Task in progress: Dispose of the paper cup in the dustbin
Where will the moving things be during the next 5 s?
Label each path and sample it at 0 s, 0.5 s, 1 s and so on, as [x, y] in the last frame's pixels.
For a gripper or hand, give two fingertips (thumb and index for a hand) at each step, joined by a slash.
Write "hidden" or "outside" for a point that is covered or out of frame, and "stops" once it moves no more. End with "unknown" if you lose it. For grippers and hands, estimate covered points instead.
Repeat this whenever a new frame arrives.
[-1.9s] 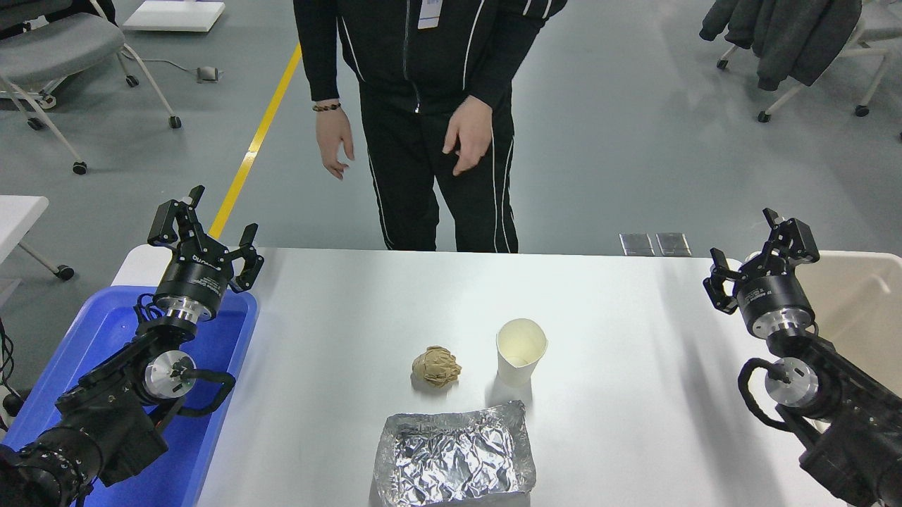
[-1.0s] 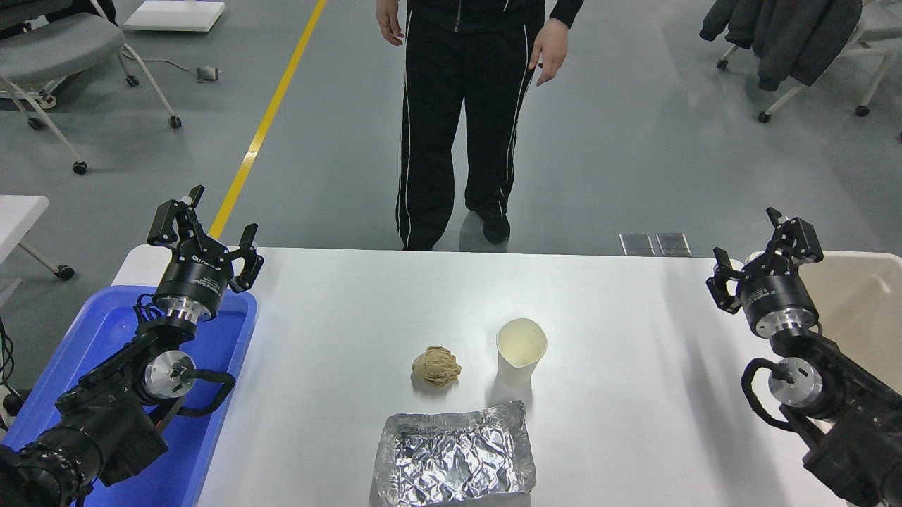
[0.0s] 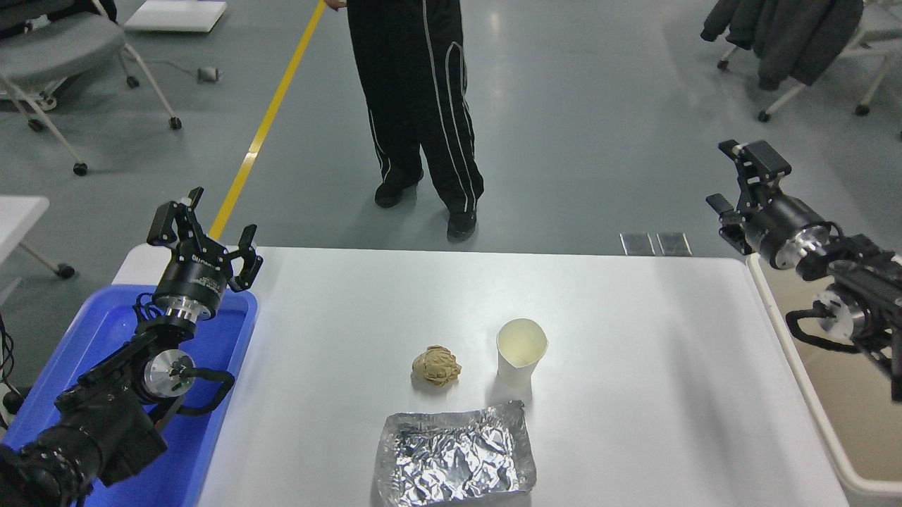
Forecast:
white paper cup: [519, 352] [519, 352] [519, 352] [519, 352] [519, 352] [519, 352] [523, 354] [535, 346] [547, 309] [582, 213] [635, 123]
left hand: [345, 4]/[337, 11] [324, 1]/[317, 5] [292, 23]/[287, 34] [308, 24]/[305, 38] [282, 34]/[275, 45] [253, 39]/[246, 52] [274, 38]/[268, 51] [266, 42]/[260, 54] stops
right hand: outside outside [276, 5]/[281, 19] [263, 59]/[259, 74] [231, 85]/[226, 100] [205, 96]/[200, 110] [230, 94]/[226, 110] [223, 97]/[219, 112] stops
robot's right gripper: [724, 139]/[711, 189] [570, 236]/[609, 242] [491, 319]/[529, 298] [487, 337]/[524, 313] [490, 337]/[527, 314] [510, 340]/[548, 319] [532, 344]/[532, 344] [544, 345]/[544, 345] [552, 310]/[552, 310] [588, 211]/[588, 211] [649, 120]/[649, 120]

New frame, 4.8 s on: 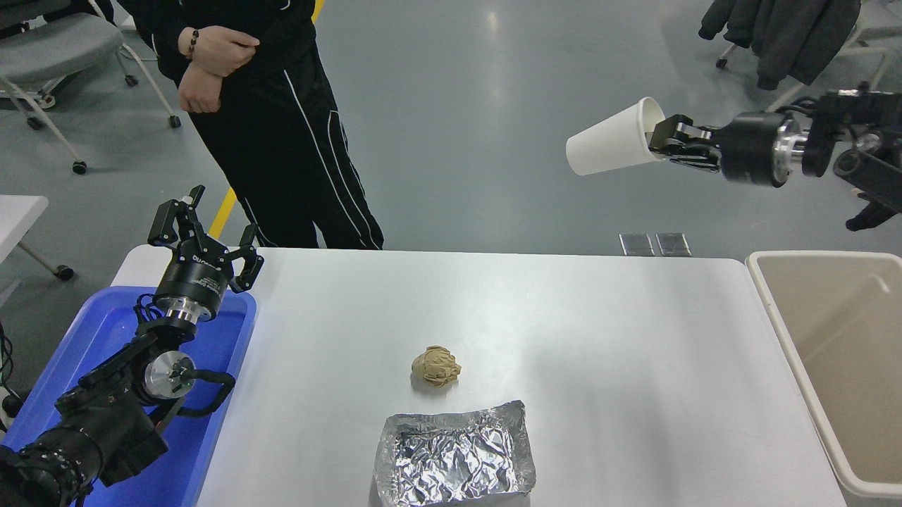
white paper cup: [617, 138] [641, 117] hidden hidden [879, 370] [873, 370] hidden hidden hidden hidden hidden
left hand: [259, 41]/[252, 54] [258, 41]/[251, 53] [251, 42]/[244, 54] [245, 44]/[237, 56] [243, 44]/[236, 55] [245, 29]/[238, 41] [258, 21]/[251, 34] [276, 32]/[268, 44] [281, 38]/[273, 49] stops
right hand: [220, 96]/[216, 111] [217, 98]/[213, 112] [208, 98]/[204, 112] [202, 99]/[198, 114] [201, 99]/[197, 113] [200, 86]/[196, 100] [211, 81]/[207, 95] [227, 89]/[223, 103] stops
robot's right gripper: [624, 142]/[624, 142] [744, 114]/[744, 114] outside outside outside [896, 383]/[896, 383] [877, 345]/outside [877, 279]/outside [885, 109]/[884, 170] outside/[826, 57] [858, 32]/[792, 90]

